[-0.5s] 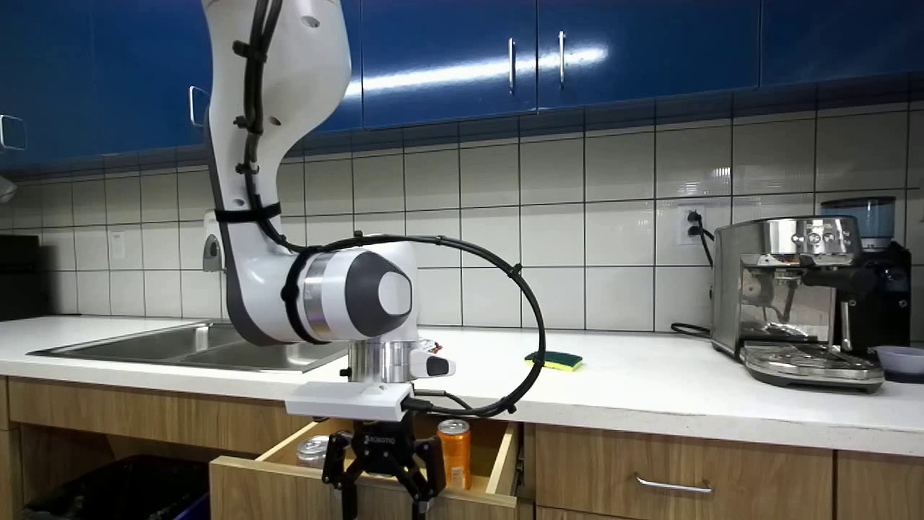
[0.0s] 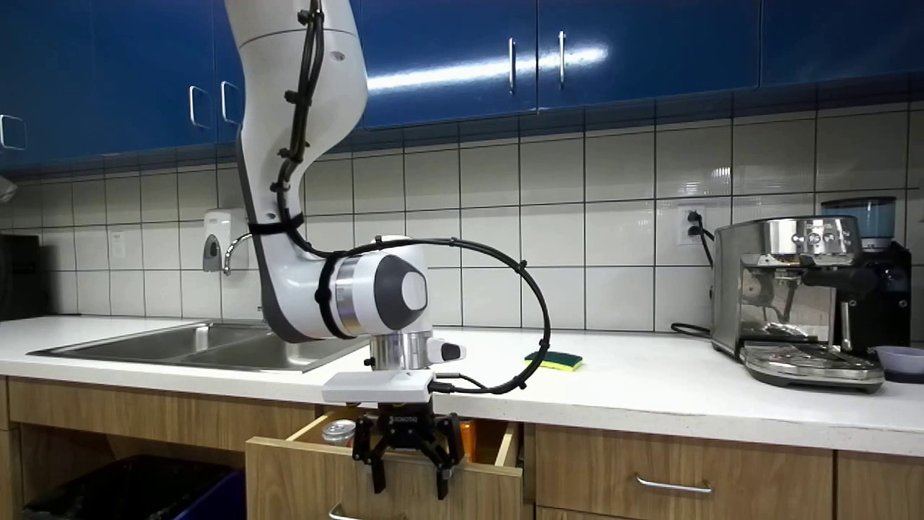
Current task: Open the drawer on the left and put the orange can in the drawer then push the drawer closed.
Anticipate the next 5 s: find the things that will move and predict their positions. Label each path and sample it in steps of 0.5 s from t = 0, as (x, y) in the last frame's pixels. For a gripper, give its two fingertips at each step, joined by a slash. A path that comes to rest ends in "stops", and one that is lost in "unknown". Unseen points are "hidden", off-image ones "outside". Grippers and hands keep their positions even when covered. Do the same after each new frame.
wooden drawer with metal handle: (387, 481) (392, 478) (396, 475) (400, 472) (405, 469) (410, 465) stops
silver can: (342, 454) (348, 449) (354, 444) (358, 440) (362, 438) stops
gripper: (441, 496)/(381, 494) (452, 479)/(395, 479) (453, 474)/(398, 475) (458, 464)/(404, 465) (464, 451)/(411, 453) (470, 438)/(420, 440) (473, 435)/(422, 437) (472, 433)/(422, 435) (460, 401)/(411, 402) (437, 387)/(387, 384) (433, 362)/(381, 359)

